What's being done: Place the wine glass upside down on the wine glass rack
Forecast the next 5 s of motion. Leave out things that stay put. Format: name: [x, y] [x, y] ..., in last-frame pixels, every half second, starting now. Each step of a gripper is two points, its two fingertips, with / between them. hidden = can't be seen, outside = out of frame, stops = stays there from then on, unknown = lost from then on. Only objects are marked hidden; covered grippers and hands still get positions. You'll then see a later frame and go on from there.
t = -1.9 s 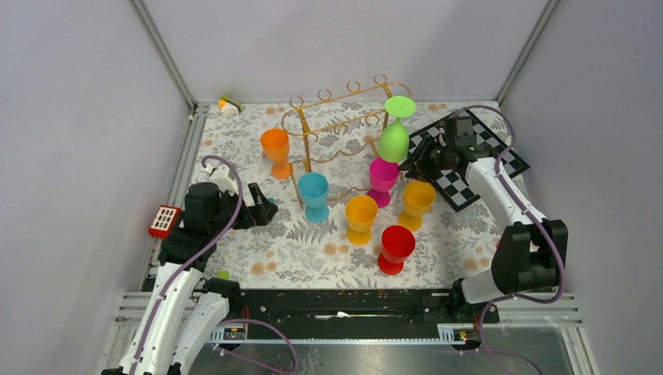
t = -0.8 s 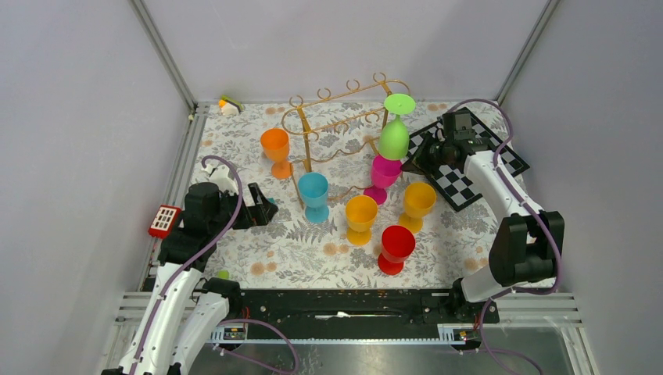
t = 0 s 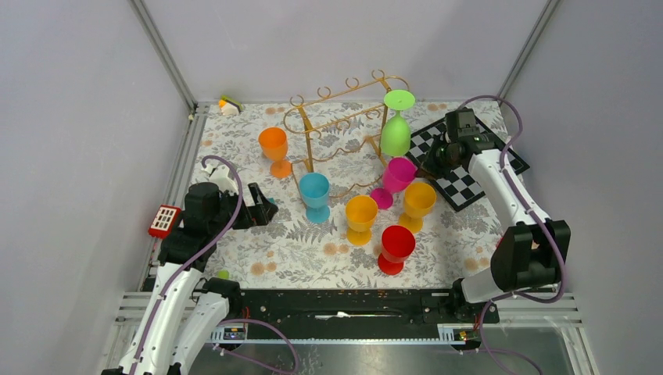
magenta wine glass: [396, 180] [412, 178] [430, 165] [443, 162] [432, 179] [421, 196] [411, 211] [404, 215] [399, 220] [392, 225] [380, 226]
robot's left gripper: [249, 210]/[276, 207] [249, 210]/[276, 207] [249, 210]/[276, 207] [249, 210]/[276, 207] [250, 210]/[277, 207] [260, 211]/[284, 207] [291, 219]/[310, 216] [330, 235]/[347, 237] [339, 227]/[357, 230] [350, 223]/[359, 225] [355, 222]/[355, 222]
robot's right gripper: [417, 174]/[417, 174] [435, 173]/[435, 173] [453, 162]/[453, 162] [473, 168]/[473, 168] [476, 190]/[476, 190] [459, 204]/[459, 204] [444, 215]/[444, 215] [439, 218]/[439, 218] [433, 221]/[433, 221] [429, 225]/[429, 225] [426, 229]/[429, 231]

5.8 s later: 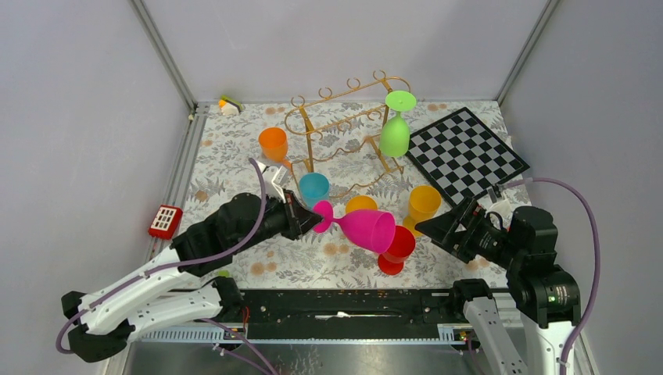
magenta wine glass: [360, 227] [348, 237] [334, 263] [323, 263] [320, 241] [330, 221] [340, 218] [344, 224] [348, 231] [356, 233] [367, 231]
robot's left gripper: [322, 216]/[322, 216] [310, 213]/[310, 214] [314, 227]/[314, 228] [315, 223]/[315, 224] [315, 208]/[314, 208] [334, 209]/[334, 210] [341, 213]/[341, 213] [343, 217]/[343, 218] [346, 214]/[338, 228] [339, 211]/[333, 239] [332, 219]/[334, 256]
robot's right gripper: [417, 224]/[433, 237] [415, 223]/[430, 237] [414, 223]/[428, 237] [407, 214]/[415, 232] [406, 201]/[408, 221] [378, 201]/[381, 221] [357, 209]/[359, 220] [346, 216]/[346, 216] [348, 219]/[348, 219] [356, 228]/[356, 228] [362, 228]/[362, 228]

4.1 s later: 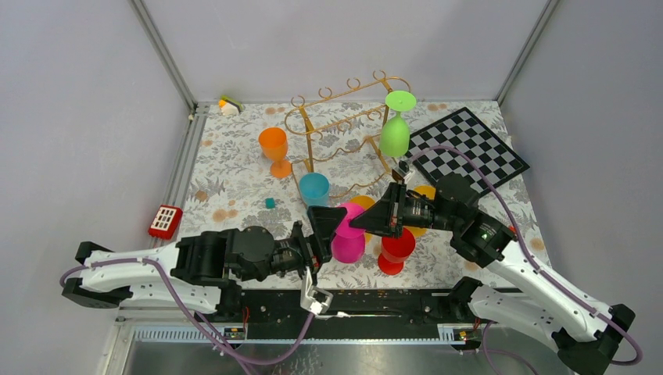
magenta wine glass: [349, 233] [359, 232] [372, 231] [387, 228] [397, 229] [404, 229] [410, 229] [411, 229] [412, 230] [412, 229] [411, 223]
red wine glass: [396, 249] [396, 249] [403, 245] [414, 238] [422, 237] [429, 236] [437, 235] stops
robot's left gripper: [346, 211]/[336, 233] [338, 213]/[333, 244] [329, 221]/[334, 259] [316, 220]/[338, 252] [305, 226]/[331, 251] [284, 212]/[313, 227] [270, 211]/[300, 217] [248, 212]/[277, 207] [234, 214]/[264, 207] [231, 211]/[261, 204] [230, 207]/[260, 202]
robot's right gripper: [350, 223]/[350, 223] [359, 228]/[359, 228] [364, 228]/[364, 228] [379, 226]/[379, 226] [387, 227]/[387, 227] [396, 226]/[396, 226] [398, 227]/[398, 227] [400, 228]/[400, 228] [400, 227]/[400, 227] [400, 227]/[400, 227] [400, 221]/[400, 221]

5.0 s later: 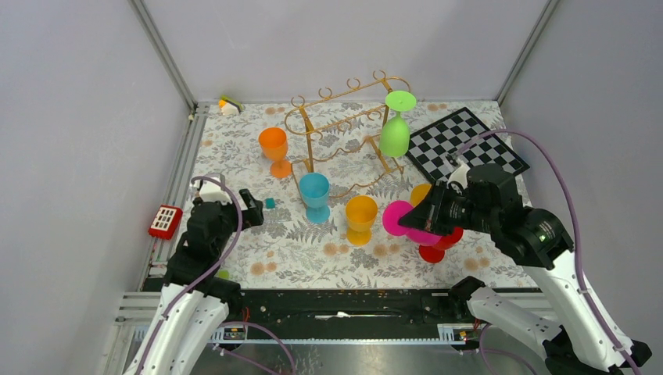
magenta wine glass: [411, 223] [398, 204] [387, 170] [384, 162] [382, 160] [380, 156] [379, 152] [378, 145] [376, 138] [376, 134] [376, 129]
robot's right gripper: [400, 220]/[400, 220] [389, 199]/[389, 199] [384, 161]/[384, 161] [385, 150]/[385, 150] [383, 148]/[383, 148] [380, 143]/[380, 143] [380, 138]/[380, 138] [378, 129]/[378, 129] [376, 122]/[376, 122] [376, 119]/[376, 119] [377, 113]/[377, 113]

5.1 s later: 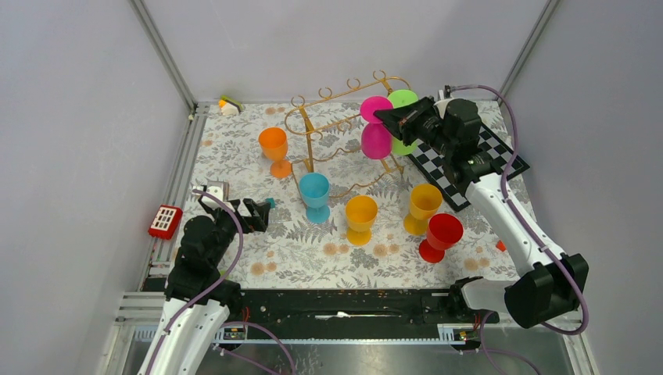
magenta wine glass: [376, 128] [375, 131] [376, 143] [372, 138] stops
robot's left gripper: [240, 200]/[269, 202] [240, 200]/[269, 202] [240, 200]/[269, 202] [240, 200]/[269, 202] [240, 200]/[269, 202] [240, 200]/[269, 202] [241, 201]/[270, 204] [244, 201]/[273, 199] [269, 217]/[290, 216] [285, 225]/[302, 226] [288, 227]/[308, 229]
robot's right gripper: [377, 113]/[377, 113] [375, 113]/[375, 113] [376, 113]/[377, 119] [375, 110]/[378, 136] [389, 130]/[390, 154] [403, 158]/[416, 176] [448, 184]/[481, 193] [454, 198]/[489, 206] [433, 219]/[465, 225] [425, 221]/[453, 226] [410, 195]/[429, 196]

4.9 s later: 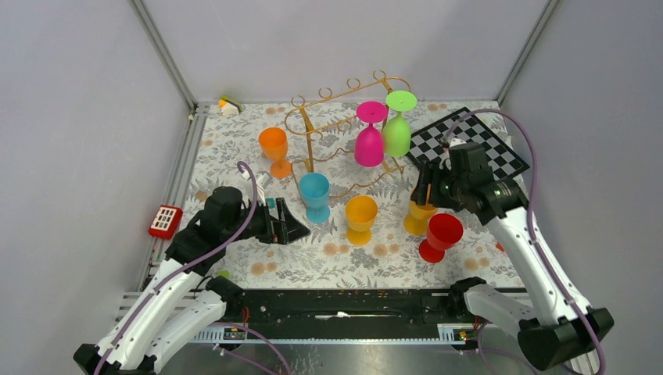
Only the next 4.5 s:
yellow wine glass: [423, 208] [423, 208] [423, 208] [426, 205] [439, 192] [457, 199] [451, 212] [441, 220] [428, 223] [414, 226]
robot's left gripper: [289, 228]/[309, 230] [283, 227]/[304, 228] [279, 225]/[301, 225] [272, 225]/[296, 225] [263, 220]/[289, 221] [264, 220]/[289, 219] [280, 220]/[300, 217] [313, 224]/[331, 223] [344, 232]/[360, 234] [353, 238]/[367, 239]
robot's right gripper: [412, 197]/[432, 198] [406, 194]/[419, 194] [405, 201]/[415, 200] [414, 200]/[414, 200] [429, 184]/[429, 184] [455, 197]/[455, 197] [453, 212]/[453, 212] [435, 215]/[435, 215] [418, 220]/[418, 220] [414, 219]/[414, 219]

